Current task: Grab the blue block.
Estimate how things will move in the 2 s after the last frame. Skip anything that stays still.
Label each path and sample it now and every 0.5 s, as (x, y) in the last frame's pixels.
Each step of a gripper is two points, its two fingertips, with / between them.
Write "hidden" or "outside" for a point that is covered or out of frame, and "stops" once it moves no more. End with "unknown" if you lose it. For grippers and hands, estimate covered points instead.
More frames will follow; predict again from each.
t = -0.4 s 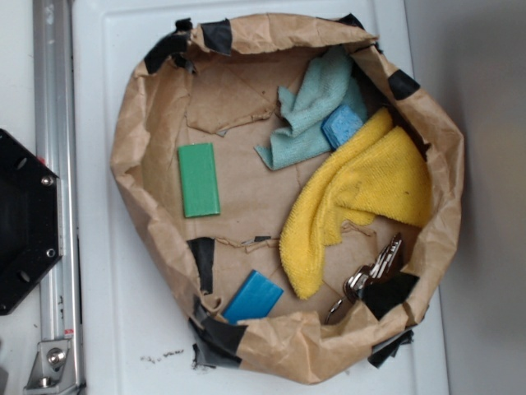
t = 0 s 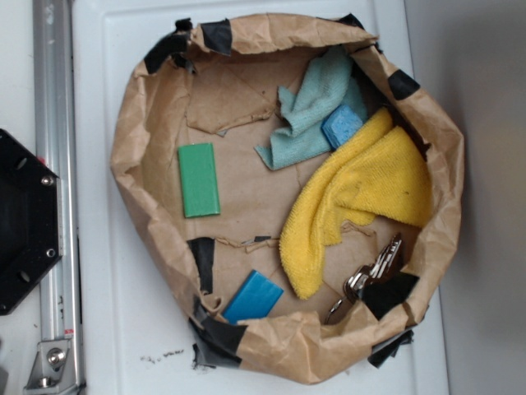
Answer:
black robot gripper: outside (101, 206)/(197, 263) (164, 181)/(259, 239) (194, 254)/(270, 301) (210, 285)/(272, 323)

